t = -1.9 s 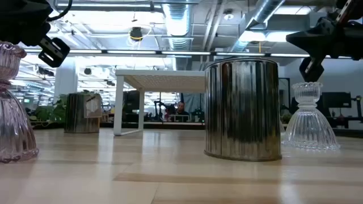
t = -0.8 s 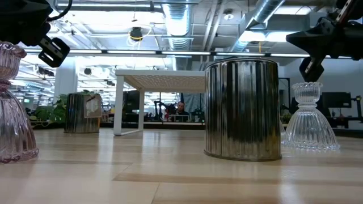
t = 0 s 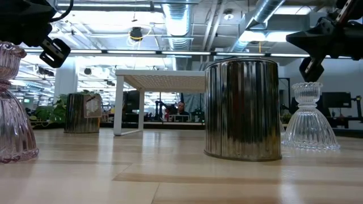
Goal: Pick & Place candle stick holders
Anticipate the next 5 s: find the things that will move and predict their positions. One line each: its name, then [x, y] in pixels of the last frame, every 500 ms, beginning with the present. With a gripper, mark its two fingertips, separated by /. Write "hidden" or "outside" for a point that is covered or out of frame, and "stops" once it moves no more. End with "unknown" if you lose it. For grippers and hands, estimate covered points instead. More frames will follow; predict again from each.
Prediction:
left gripper: [56, 11]/[53, 11] [57, 7]/[55, 7] [80, 15]/[78, 15] [102, 14]/[100, 13] outside outside outside outside outside [148, 1]/[146, 0] [148, 1]/[146, 0]
right gripper: [286, 39]/[286, 37] [286, 39]/[286, 37] [284, 36]/[285, 34] [287, 23]/[288, 21] [291, 17]/[292, 15] outside outside outside outside outside outside

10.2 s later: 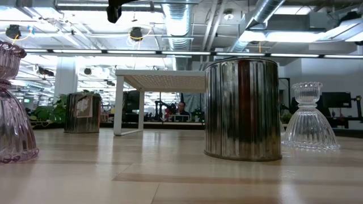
gold candlestick holder: hidden hidden hidden hidden hidden hidden hidden hidden [311, 76] [300, 81] [288, 81]
right gripper: outside outside outside outside outside outside outside outside [302, 39]/[312, 34] [286, 47]/[295, 43] [277, 44]/[285, 41]

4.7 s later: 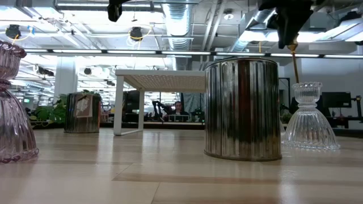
gold candlestick holder: [297, 82] [281, 80] [277, 85] [273, 88] [272, 89] [272, 89] [272, 89] [272, 89] [272, 89] [272, 88] [281, 72]
right gripper: [281, 48]/[290, 45] [274, 41]/[281, 38] [270, 46]/[277, 43] [267, 49]/[272, 44] [266, 39]/[269, 34] [289, 43]/[285, 31] [286, 75]/[285, 66] [280, 75]/[278, 68] [273, 76]/[272, 70] [270, 75]/[270, 71] [277, 58]/[276, 56]

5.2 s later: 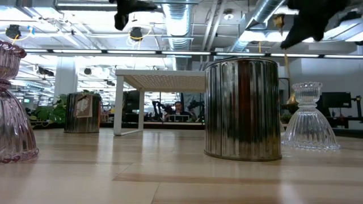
gold candlestick holder: [286, 62] [249, 44] [212, 25] [182, 10] [181, 10] [180, 11] [167, 17] [154, 28] [159, 37] [157, 42] [155, 44]
left gripper: [158, 7]/[153, 3] [168, 12]/[165, 3] [178, 17]/[177, 3] [185, 20]/[187, 3] [187, 11]/[186, 5] [185, 12]/[184, 9] [171, 25]/[170, 23] [158, 40]/[157, 39] [162, 53]/[161, 51] [160, 59]/[159, 57] [157, 62]/[157, 61]

